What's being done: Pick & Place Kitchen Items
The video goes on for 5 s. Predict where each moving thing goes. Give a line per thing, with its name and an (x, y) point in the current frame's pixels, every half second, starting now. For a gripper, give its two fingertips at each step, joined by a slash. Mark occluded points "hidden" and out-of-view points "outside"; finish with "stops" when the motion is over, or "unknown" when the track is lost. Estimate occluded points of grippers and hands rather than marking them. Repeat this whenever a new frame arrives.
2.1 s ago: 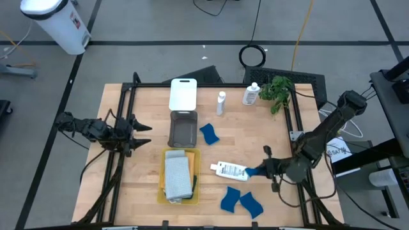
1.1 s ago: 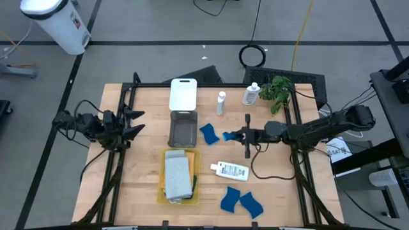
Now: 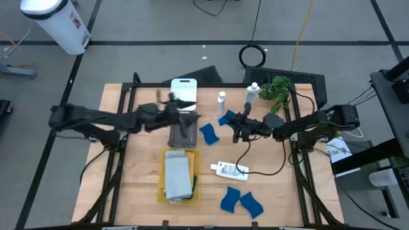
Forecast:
blue sponge: (226, 118) (229, 114) (228, 118) (228, 118) (224, 116) (224, 116) (223, 114) (215, 112) (194, 118) (184, 129) (183, 137)
robot's left gripper: (197, 103)/(202, 115) (220, 108)/(224, 119) (223, 114)/(225, 126) (224, 121)/(224, 134) (223, 115)/(225, 127) (222, 114)/(225, 126) (222, 117)/(223, 118) (207, 106)/(207, 106) (188, 126)/(188, 126) (181, 131)/(181, 131) (180, 143)/(180, 144)
robot's right gripper: (222, 118)/(222, 117) (223, 113)/(224, 113) (223, 115)/(223, 114) (223, 114)/(223, 113) (219, 115)/(219, 115) (219, 114)/(219, 113) (219, 114)/(219, 113) (222, 115)/(225, 109) (230, 115)/(235, 103) (228, 116)/(232, 105) (228, 116)/(232, 105)

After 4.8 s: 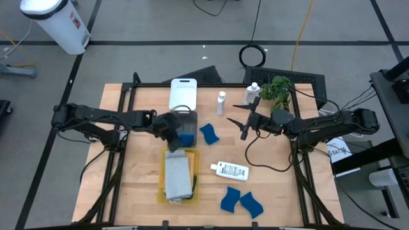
blue sponge: (184, 139) (182, 133) (180, 130) (182, 133) (183, 131) stops
robot's left gripper: (181, 138)/(181, 139) (176, 139)/(176, 139) (177, 127)/(177, 127) (173, 135)/(173, 135) (178, 121)/(177, 124) (180, 116)/(180, 125) (196, 107)/(196, 117) (175, 99)/(179, 107) stops
robot's right gripper: (228, 116)/(232, 105) (228, 116)/(232, 105) (228, 116)/(232, 105) (228, 116)/(232, 106) (228, 116)/(232, 106) (228, 117)/(232, 106) (228, 116)/(232, 105) (228, 119)/(231, 108) (226, 146)/(223, 135) (249, 185)/(243, 175) (248, 198)/(243, 189)

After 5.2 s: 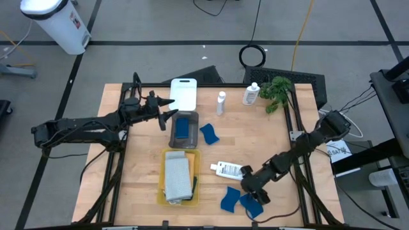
blue sponge: (251, 204) (251, 205) (251, 206) (246, 191) (230, 153) (224, 141) (220, 140) (220, 140) (220, 140) (207, 134) (193, 129)
robot's left gripper: (175, 100)/(179, 109) (175, 100)/(179, 109) (175, 100)/(179, 109) (175, 100)/(178, 108) (176, 101)/(179, 109) (183, 104)/(185, 110) (210, 118)/(212, 130) (222, 129)/(224, 142) (224, 129)/(225, 137) (223, 130)/(223, 131) (202, 121)/(202, 121)
robot's right gripper: (248, 197)/(244, 189) (249, 197)/(247, 193) (249, 195)/(249, 195) (250, 194)/(250, 194) (238, 148)/(238, 148) (232, 134)/(232, 134) (228, 136)/(228, 136) (227, 136)/(227, 136) (227, 136)/(227, 136) (227, 135)/(227, 135) (234, 140)/(234, 139)

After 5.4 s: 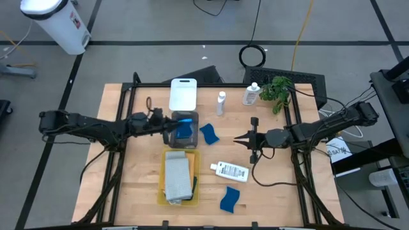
blue sponge: (183, 125) (182, 134) (183, 133) (182, 131) stops
blue sponge: (229, 199) (229, 199) (229, 199) (229, 199) (229, 199) (229, 199) (229, 199) (229, 199) (228, 188) (228, 181) (228, 181)
white bottle with printed label: (231, 171) (231, 171) (231, 171) (231, 171) (231, 171) (231, 171) (231, 171) (231, 171) (232, 165) stops
robot's left gripper: (183, 122)/(183, 122) (182, 131)/(182, 132) (182, 127)/(183, 129) (180, 119)/(183, 124) (179, 117)/(183, 125) (179, 117)/(183, 125) (179, 117)/(183, 124) (178, 115)/(182, 121) (180, 120)/(183, 125) stops
robot's right gripper: (234, 140)/(234, 139) (233, 139)/(233, 139) (233, 139)/(233, 139) (233, 140)/(233, 139) (233, 140)/(233, 139) (233, 140)/(233, 139) (234, 155)/(234, 155) (233, 194)/(233, 194) (230, 186)/(230, 186) (235, 175)/(235, 174) (237, 169)/(236, 157)

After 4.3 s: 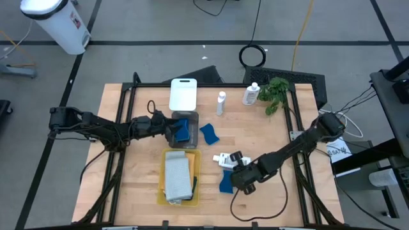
white bottle with printed label: (233, 161) (233, 162) (232, 162) (233, 157) (235, 149) stops
robot's right gripper: (233, 174)/(233, 174) (237, 171)/(235, 165) (238, 170)/(237, 155) (238, 164)/(238, 153) (241, 153)/(244, 141) (241, 153)/(244, 141) (236, 165)/(236, 152) (235, 180)/(232, 167) (230, 178)/(228, 168) (232, 178)/(231, 171) (233, 175)/(233, 175)

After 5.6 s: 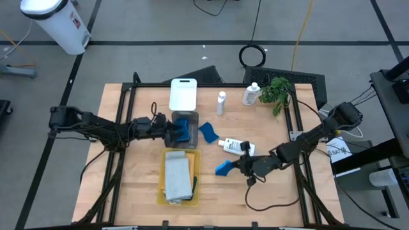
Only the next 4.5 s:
blue sponge: (224, 168) (223, 166) (223, 165) (223, 165) (223, 164) (213, 155) (201, 145) (188, 135) stops
robot's left gripper: (184, 127)/(186, 133) (197, 142)/(197, 151) (221, 155)/(221, 166) (227, 152)/(228, 163) (228, 155)/(228, 162) (230, 158)/(230, 159) (217, 147)/(217, 147) (189, 132)/(189, 132) stops

